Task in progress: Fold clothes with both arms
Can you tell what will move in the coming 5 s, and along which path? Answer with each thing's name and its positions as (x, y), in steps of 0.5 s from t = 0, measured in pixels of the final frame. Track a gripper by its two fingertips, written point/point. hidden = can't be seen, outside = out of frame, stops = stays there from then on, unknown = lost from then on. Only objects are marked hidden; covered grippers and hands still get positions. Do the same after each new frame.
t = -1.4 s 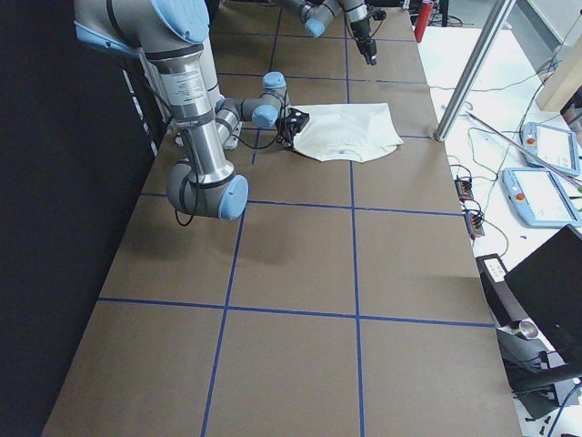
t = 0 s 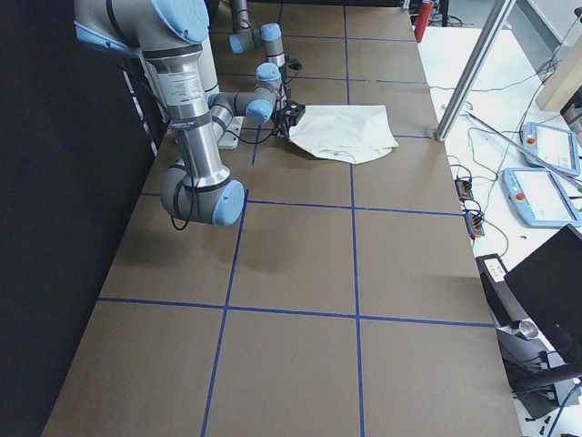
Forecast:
white cloth: (343, 132) (341, 132) (340, 132) (337, 132) (332, 133) (326, 134) (332, 134) (337, 135) stops
robot's left gripper: (281, 105)/(286, 108) (280, 106)/(285, 109) (281, 108)/(283, 109) (279, 102)/(279, 102) (272, 82)/(272, 82) (304, 86)/(304, 86) (336, 89)/(337, 89) (354, 97)/(354, 97) (359, 94)/(361, 94) (346, 97)/(346, 97) (336, 106)/(336, 106)
robot's right gripper: (287, 139)/(287, 139) (287, 139)/(287, 140) (287, 139)/(287, 139) (279, 138)/(279, 139) (266, 128)/(265, 129) (302, 130)/(302, 131) (334, 137)/(333, 138) (348, 149)/(348, 150) stops

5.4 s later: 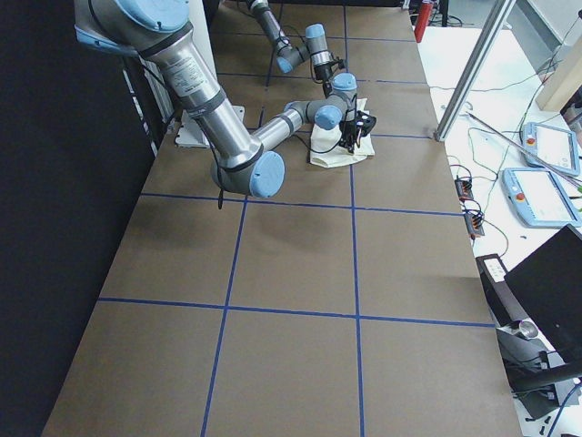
robot's left gripper: (326, 111)/(326, 111) (303, 111)/(303, 111) (307, 105)/(307, 105) (325, 113)/(325, 113) (327, 111)/(327, 111) (336, 93)/(336, 93) (355, 56)/(355, 56) (359, 30)/(358, 30) (347, 27)/(347, 27) (342, 25)/(341, 26) (341, 19)/(339, 25)
robot's right gripper: (351, 152)/(351, 152) (351, 152)/(351, 152) (352, 152)/(351, 153) (362, 145)/(356, 157) (369, 148)/(363, 165) (370, 160)/(365, 178) (374, 198)/(374, 220) (364, 234)/(368, 261) (350, 240)/(353, 267) (341, 253)/(345, 282) (337, 258)/(340, 287)

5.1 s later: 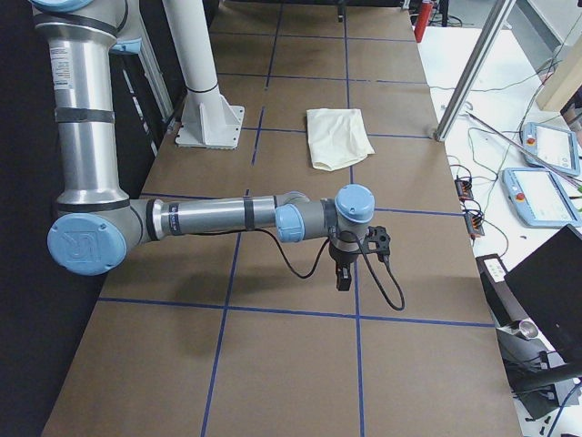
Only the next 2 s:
robot's left gripper: (341, 17)/(339, 24) (344, 4)/(342, 11) outside/(344, 4) outside outside

